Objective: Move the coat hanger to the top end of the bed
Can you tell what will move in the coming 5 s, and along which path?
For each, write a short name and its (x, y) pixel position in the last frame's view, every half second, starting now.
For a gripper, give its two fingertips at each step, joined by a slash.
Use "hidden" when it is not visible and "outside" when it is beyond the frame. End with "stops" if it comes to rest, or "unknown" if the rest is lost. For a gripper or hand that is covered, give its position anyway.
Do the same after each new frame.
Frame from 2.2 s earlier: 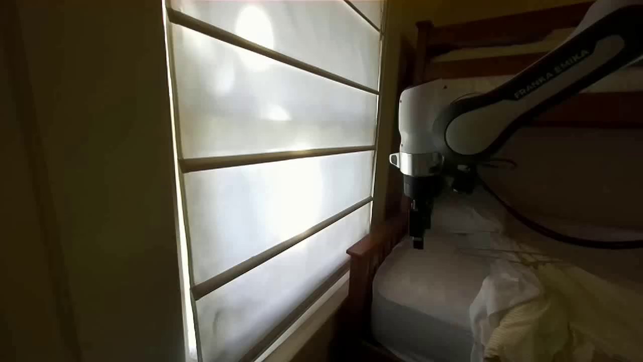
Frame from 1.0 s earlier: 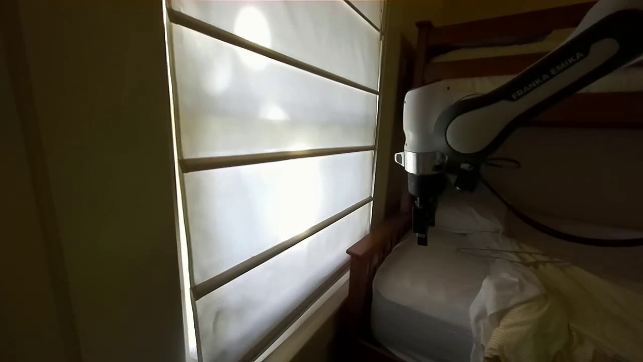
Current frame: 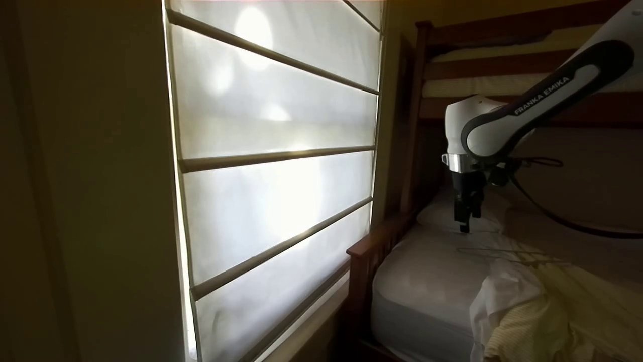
gripper: (476, 217)/(465, 230) (490, 208)/(482, 225) (546, 228)/(533, 244) (554, 230)/(537, 246) (571, 233)/(542, 241) (578, 237)/(544, 236) (572, 237)/(538, 235) (576, 245)/(543, 244) (586, 257)/(552, 258) (583, 257)/(550, 258) (567, 257)/(535, 256)

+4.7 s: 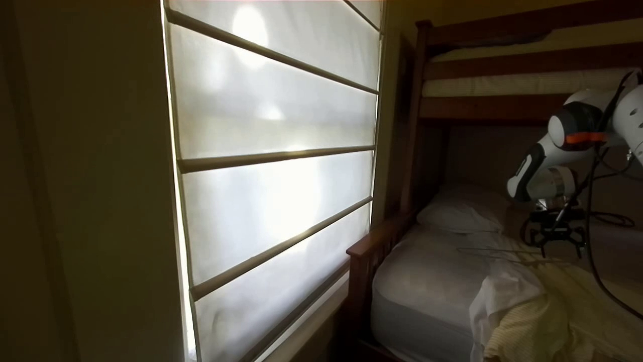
thin white coat hanger: (512, 255) (512, 255) (512, 255) (512, 255) (512, 255) (512, 255) (512, 255) (512, 255) (512, 251) (496, 232) (467, 222)
gripper: (579, 257)/(546, 257) (565, 257)/(534, 256) (564, 257)/(533, 256) (551, 261)/(522, 259) (544, 263)/(520, 262) (543, 264)/(523, 263) (540, 266)/(525, 265) (535, 268)/(526, 268) (533, 267)/(532, 267) (517, 238)/(516, 238) (476, 230)/(475, 230)

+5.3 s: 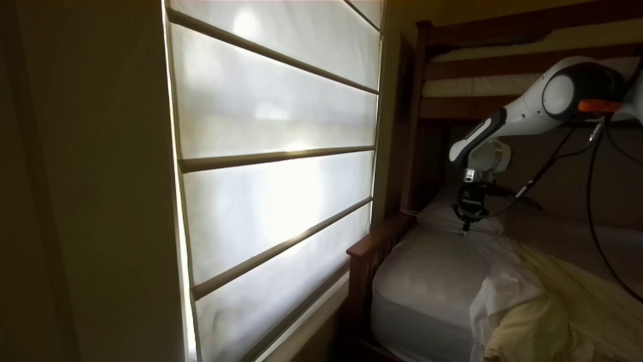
thin white coat hanger: (449, 224) (449, 224) (433, 223) (418, 225) (431, 251) (436, 256) stops
gripper: (467, 231)/(466, 231) (467, 232)/(466, 231) (439, 229)/(438, 228) (429, 231)/(427, 230) (442, 228)/(428, 225) (468, 236)/(446, 236) (470, 247)/(453, 249) (468, 247)/(457, 251) (471, 253)/(469, 259) (466, 251)/(466, 258) (457, 253)/(467, 263)

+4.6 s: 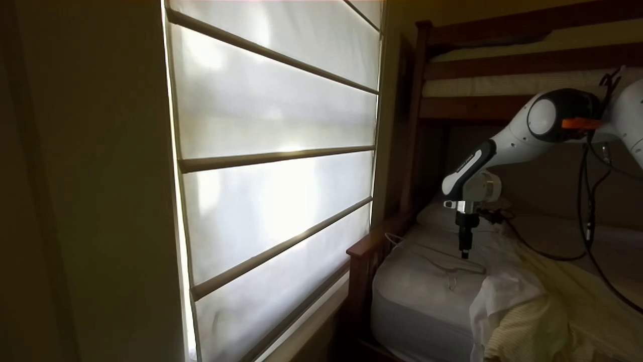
thin white coat hanger: (436, 256) (436, 256) (436, 256) (436, 256) (436, 256) (434, 255) (434, 238) (434, 216) (436, 201) (442, 196) (445, 196)
gripper: (463, 251)/(465, 258) (456, 256)/(468, 265) (464, 265)/(481, 275) (461, 266)/(477, 276) (456, 262)/(469, 272) (458, 269)/(463, 273) (459, 258)/(460, 259) (444, 236)/(445, 237) (441, 222)/(441, 222) (443, 213)/(443, 212) (444, 215)/(443, 215)

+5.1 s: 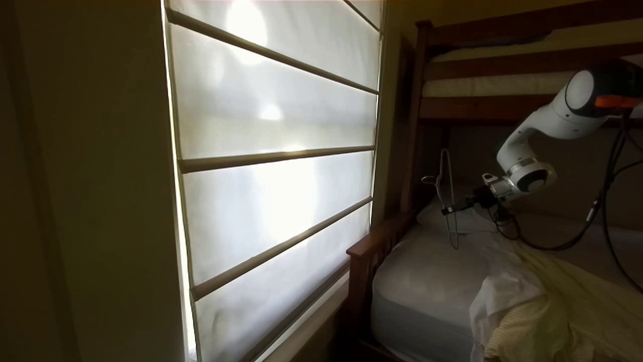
thin white coat hanger: (444, 197) (445, 176) (448, 162) (453, 167) (454, 171) (448, 178) (436, 187) (429, 193) (411, 203) (406, 208) (401, 219)
gripper: (443, 215)/(443, 215) (440, 188)/(440, 187) (440, 170)/(441, 168) (450, 176)/(450, 174) (451, 180)/(452, 178) (446, 186)/(447, 183) (432, 196)/(433, 193) (427, 200)/(427, 197) (408, 211)/(408, 208) (406, 215)/(406, 213) (399, 234)/(399, 232)

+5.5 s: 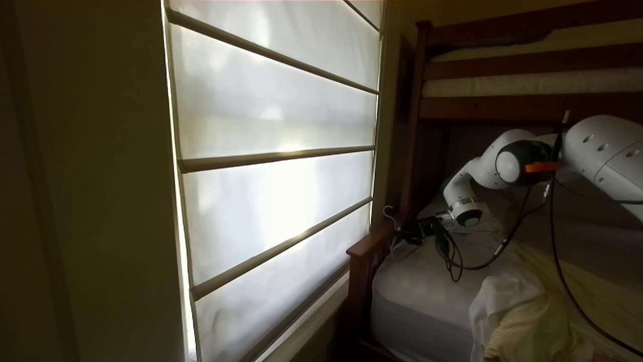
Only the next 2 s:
thin white coat hanger: (395, 232) (400, 229) (404, 229) (411, 240) (416, 251)
gripper: (396, 240)/(394, 236) (401, 238)/(395, 224) (415, 233)/(406, 216) (407, 229)/(401, 220) (400, 223)/(398, 220)

